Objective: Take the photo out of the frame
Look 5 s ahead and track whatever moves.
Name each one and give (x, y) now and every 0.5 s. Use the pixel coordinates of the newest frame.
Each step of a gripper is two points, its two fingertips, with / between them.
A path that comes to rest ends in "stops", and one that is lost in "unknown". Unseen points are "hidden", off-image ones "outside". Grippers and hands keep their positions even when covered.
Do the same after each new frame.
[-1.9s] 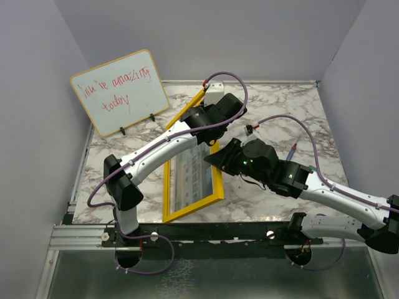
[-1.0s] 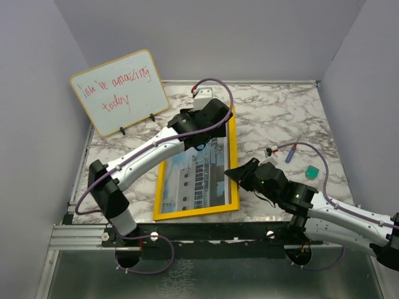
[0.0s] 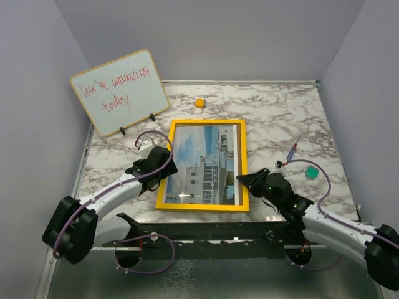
yellow picture frame: (205, 164) (206, 166) (206, 167) (206, 167) (216, 168) (216, 167) (217, 167) (219, 165) (218, 164) (216, 164) (214, 165)
photo of a building: (204, 164) (204, 167) (204, 168) (204, 168) (202, 168) (212, 171) stops
clear plastic sheet: (204, 164) (206, 167) (206, 168) (206, 168) (203, 173) (212, 174) stops
brown backing board: (205, 165) (206, 168) (206, 168) (206, 168) (206, 168) (212, 171) stops
robot's left gripper: (153, 175)/(172, 166) (152, 174)/(171, 165) (142, 165)/(161, 156) (155, 166)/(173, 158) (167, 171)/(182, 163) (174, 178)/(188, 170) (165, 181)/(182, 172) (162, 176)/(180, 167) (164, 181)/(183, 176) (168, 180)/(184, 177) (174, 177)/(179, 176)
robot's right gripper: (239, 179)/(241, 181) (242, 182)/(249, 189) (244, 183)/(257, 190) (243, 178)/(257, 183) (244, 167)/(256, 173) (250, 168)/(259, 173) (253, 169)/(258, 172) (257, 171)/(261, 173) (256, 169)/(260, 170) (252, 169)/(256, 170) (252, 169)/(256, 170)

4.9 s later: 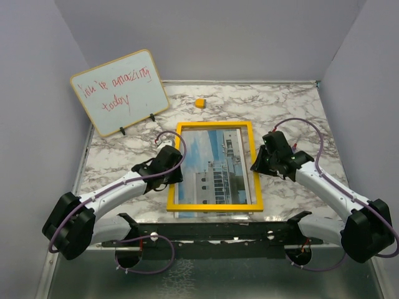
yellow picture frame: (214, 165) (213, 167) (215, 167) (216, 167) (215, 166) (214, 165) (191, 164) (174, 166) (164, 168) (161, 170) (161, 170)
robot's left gripper: (174, 177)/(182, 176) (174, 178)/(177, 177) (176, 179)/(179, 178) (176, 178)/(180, 178) (176, 178)/(179, 178) (164, 172)/(185, 169) (135, 157)/(158, 149) (130, 161)/(154, 155) (131, 162)/(155, 156) (132, 162)/(156, 157) (137, 163)/(161, 159)
robot's right gripper: (252, 169)/(256, 170) (251, 172)/(255, 174) (249, 176)/(256, 178) (250, 173)/(260, 176) (253, 174)/(257, 175) (251, 173)/(255, 174) (227, 170)/(232, 170) (205, 175)/(210, 175) (200, 178)/(205, 178) (194, 179)/(203, 179) (229, 168)/(245, 172)

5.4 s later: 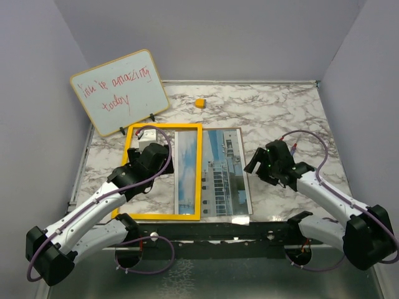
clear plastic sheet: (212, 174) (212, 174) (211, 174) (211, 174) (211, 173) (209, 172) (194, 171) (178, 170) (172, 170) (168, 170) (165, 170)
robot's left gripper: (145, 164)/(168, 162) (146, 164)/(169, 162) (146, 164)/(170, 162) (146, 164)/(170, 162) (147, 164)/(170, 163) (155, 165)/(178, 164) (181, 171)/(201, 171) (187, 177)/(201, 176) (191, 178)/(195, 178) (194, 172)/(197, 173) (191, 172)/(194, 172)
robot's right gripper: (246, 169)/(261, 177) (244, 170)/(258, 179) (241, 163)/(251, 171) (246, 167)/(249, 171) (248, 171)/(248, 171) (245, 167)/(245, 167) (228, 166)/(228, 166) (212, 165)/(213, 165) (208, 166)/(208, 166) (203, 169)/(203, 169) (197, 167)/(198, 168)

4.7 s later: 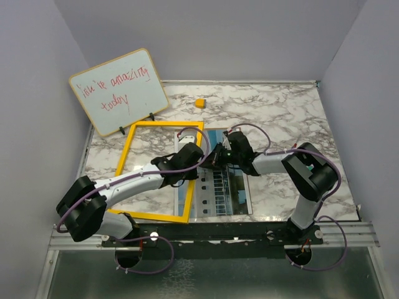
robot's left gripper: (192, 172)/(195, 172) (189, 173)/(192, 173) (189, 172)/(194, 172) (185, 172)/(199, 173) (180, 170)/(198, 171) (176, 177)/(195, 178) (176, 180)/(196, 181) (177, 183)/(196, 183) stops
robot's right gripper: (199, 166)/(199, 166) (199, 167)/(204, 170) (220, 160)/(232, 166) (241, 183)/(256, 191) (242, 197)/(255, 205) (243, 203)/(255, 211) (242, 205)/(254, 213) (241, 205)/(253, 212) (241, 205)/(253, 212) (241, 205)/(252, 211) (238, 203)/(248, 209)

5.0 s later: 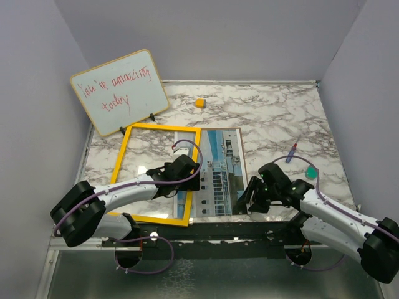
robot's right gripper: (237, 203)/(248, 209) (238, 203)/(249, 209) (241, 204)/(252, 211) (241, 206)/(251, 212) (240, 205)/(249, 210) (237, 201)/(246, 208) (234, 197)/(242, 207) (234, 195)/(242, 205) (237, 200)/(241, 205) (237, 194)/(241, 199) (238, 194)/(239, 195)

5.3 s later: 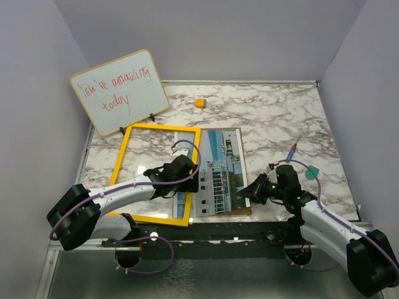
robot's left gripper: (179, 184)/(198, 186) (179, 184)/(198, 185) (179, 183)/(198, 184) (177, 180)/(197, 181) (174, 179)/(194, 179) (173, 181)/(193, 181) (173, 181)/(193, 181) (173, 181)/(193, 181) (173, 181)/(192, 181) (184, 179)/(202, 181) (186, 175)/(204, 177)
robot's right gripper: (238, 193)/(238, 194) (236, 193)/(237, 195) (235, 193)/(235, 193) (233, 186)/(233, 187) (234, 180)/(235, 180) (230, 179)/(238, 187) (231, 182)/(232, 183) (234, 179)/(234, 179) (233, 173)/(233, 173) (234, 177)/(235, 178) (235, 180)/(237, 183)

